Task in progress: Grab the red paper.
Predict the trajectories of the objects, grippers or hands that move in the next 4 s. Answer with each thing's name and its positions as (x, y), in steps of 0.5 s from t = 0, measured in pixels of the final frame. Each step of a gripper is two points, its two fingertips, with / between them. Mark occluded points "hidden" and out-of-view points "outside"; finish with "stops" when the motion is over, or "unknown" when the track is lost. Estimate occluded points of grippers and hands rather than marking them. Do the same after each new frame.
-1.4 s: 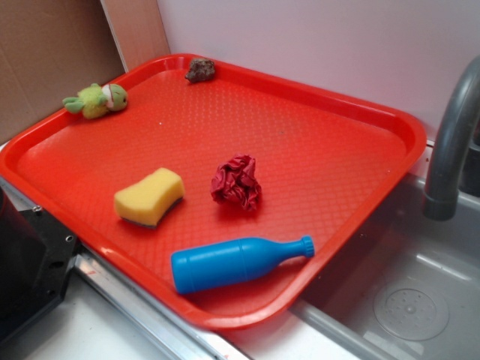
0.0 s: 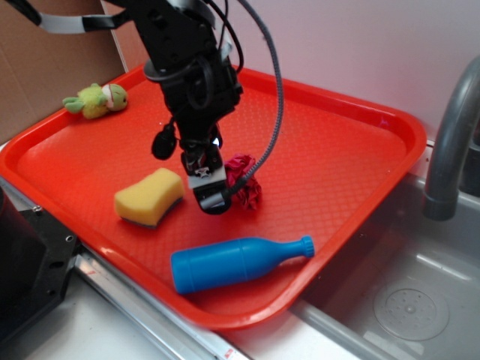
crumpled red paper: (236, 182) (236, 182) (236, 182) (236, 182) (236, 182) (236, 182) (253, 184) (244, 186) (149, 73)
robot's right gripper: (228, 157)/(236, 202) (222, 184)/(229, 219) (211, 183)/(214, 197) (187, 156)/(194, 186) (184, 156)/(194, 199) (184, 157)/(195, 200) (257, 180)/(273, 225) (262, 191)/(276, 227) (144, 96)/(168, 107)

